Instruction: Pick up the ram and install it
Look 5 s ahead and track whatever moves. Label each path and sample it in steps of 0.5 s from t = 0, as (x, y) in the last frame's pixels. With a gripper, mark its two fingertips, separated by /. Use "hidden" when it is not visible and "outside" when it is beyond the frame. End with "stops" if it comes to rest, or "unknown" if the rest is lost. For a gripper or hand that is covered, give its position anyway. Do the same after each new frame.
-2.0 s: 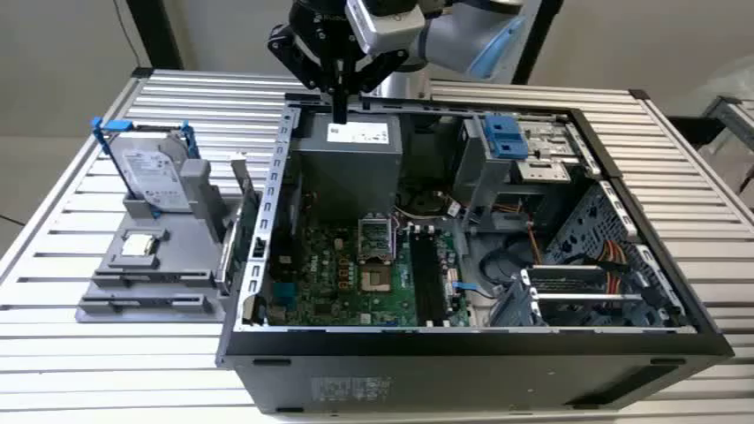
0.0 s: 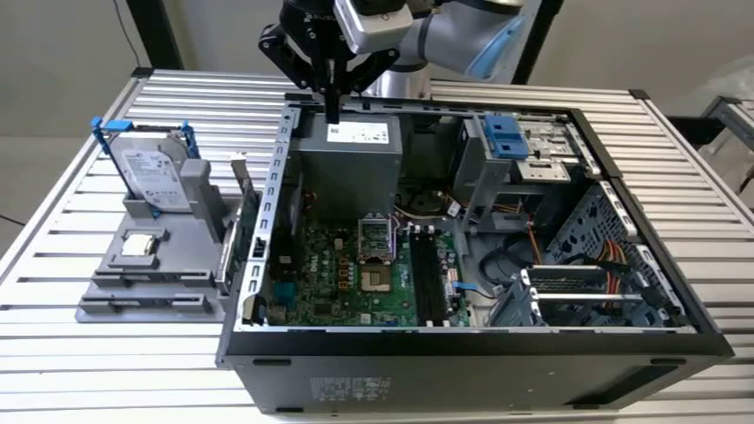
gripper: (334, 118)/(334, 118) (332, 118)/(332, 118) (329, 118)/(329, 118) (326, 118)/(326, 118) (324, 118)/(324, 118) (323, 118)/(323, 118) (320, 118)/(320, 118) (317, 118)/(317, 118) (313, 118)/(313, 118) (309, 117)/(309, 117) (305, 117)/(305, 117)

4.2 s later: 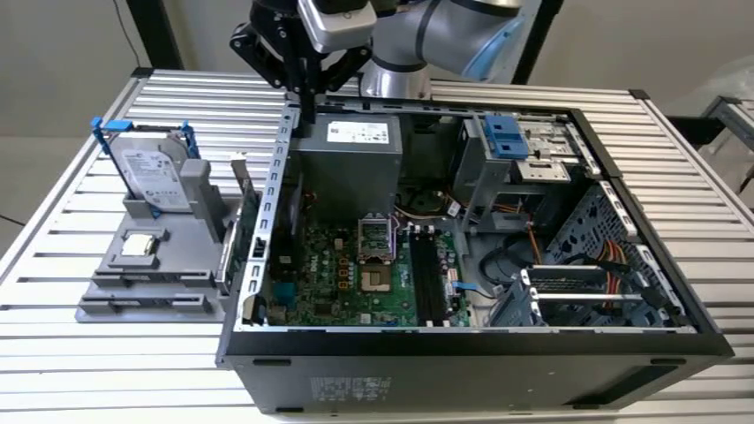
gripper: (311, 117)/(311, 117) (307, 117)/(307, 117) (303, 117)/(303, 117) (299, 117)/(299, 117) (295, 117)/(295, 117) (290, 117)/(290, 117) (286, 117)/(286, 117) (282, 116)/(282, 116) (277, 116)/(277, 116) (273, 116)/(273, 116) (269, 116)/(269, 116)

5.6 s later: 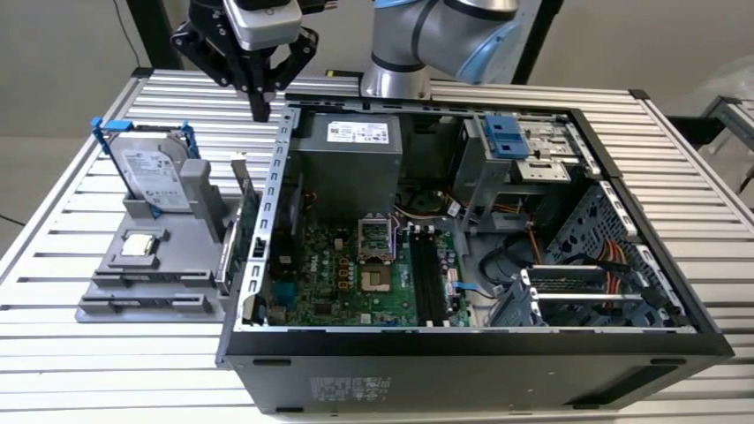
gripper: (264, 116)/(264, 116) (259, 116)/(259, 116) (255, 116)/(255, 116) (250, 116)/(250, 116) (246, 115)/(246, 115) (241, 115)/(241, 115) (236, 115)/(236, 115) (232, 115)/(232, 115) (227, 115)/(227, 115) (223, 115)/(223, 115) (218, 114)/(218, 114)

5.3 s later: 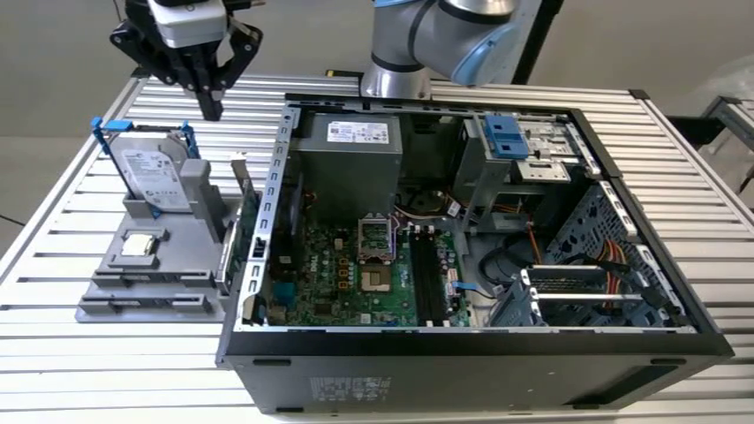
gripper: (216, 114)/(216, 114) (211, 114)/(211, 114) (206, 114)/(206, 114) (202, 114)/(202, 114) (197, 114)/(197, 114) (192, 114)/(192, 114) (187, 114)/(187, 114) (182, 113)/(182, 113) (177, 113)/(177, 113) (172, 113)/(172, 113) (168, 113)/(168, 113)

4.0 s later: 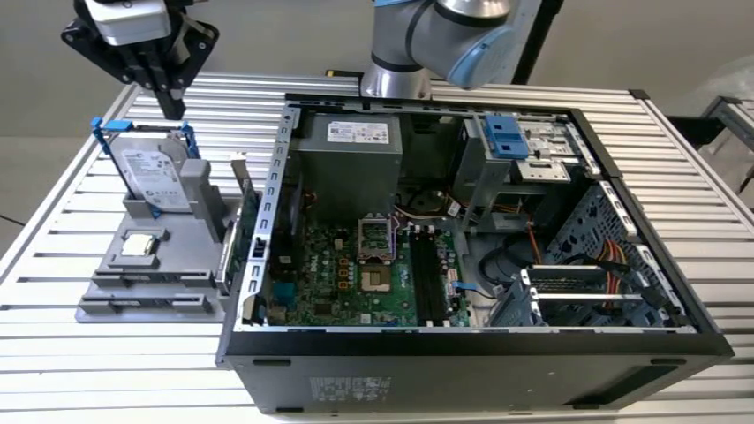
gripper: (177, 113)/(177, 113) (172, 113)/(172, 113) (168, 113)/(168, 113) (163, 113)/(163, 113) (158, 113)/(158, 113) (153, 113)/(153, 113) (148, 113)/(148, 113) (143, 113)/(143, 113) (137, 113)/(137, 113) (133, 113)/(133, 113) (128, 112)/(128, 112)

